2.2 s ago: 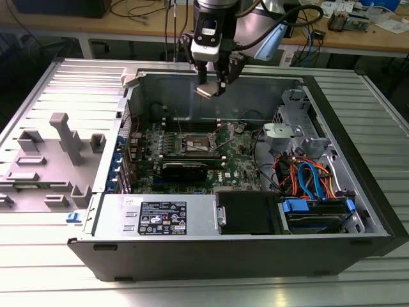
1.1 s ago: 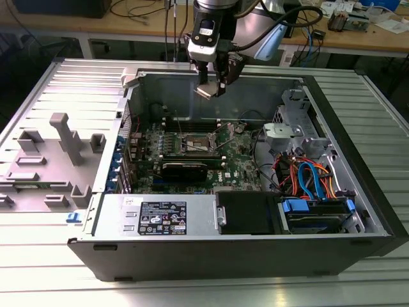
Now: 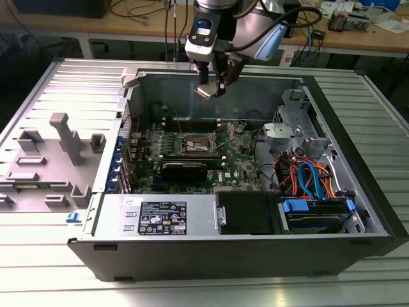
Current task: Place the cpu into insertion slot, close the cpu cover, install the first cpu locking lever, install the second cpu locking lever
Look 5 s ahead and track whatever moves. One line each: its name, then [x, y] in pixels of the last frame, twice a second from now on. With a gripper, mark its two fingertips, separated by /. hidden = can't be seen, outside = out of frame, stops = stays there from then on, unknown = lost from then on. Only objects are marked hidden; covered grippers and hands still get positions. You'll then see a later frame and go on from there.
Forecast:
silver CPU chip: [208, 90] [208, 90] [208, 90] [208, 91] [208, 91] [208, 92] [208, 94] [207, 95] [206, 97] stops
gripper: [219, 95]/[205, 85] [219, 96]/[206, 85] [219, 96]/[207, 85] [218, 97]/[208, 86] [218, 98]/[210, 86] [217, 100]/[210, 87] [215, 101]/[209, 88] [213, 103]/[208, 90] [212, 105]/[208, 92] stops

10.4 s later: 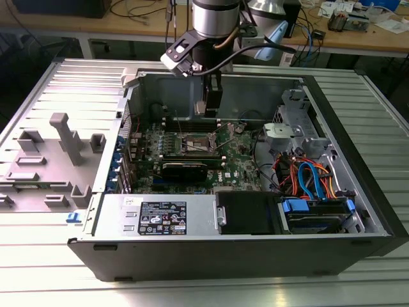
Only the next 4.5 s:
silver CPU chip: [205, 108] [205, 109] [205, 110] [205, 110] [205, 110] [205, 111] [205, 111] [205, 113] [204, 117] [204, 121]
gripper: [210, 116]/[208, 102] [209, 117]/[207, 104] [209, 118]/[207, 105] [209, 118]/[207, 105] [209, 118]/[207, 105] [209, 118]/[207, 105] [209, 119]/[207, 106] [209, 121]/[207, 108] [208, 124]/[207, 111] [208, 129]/[206, 116]

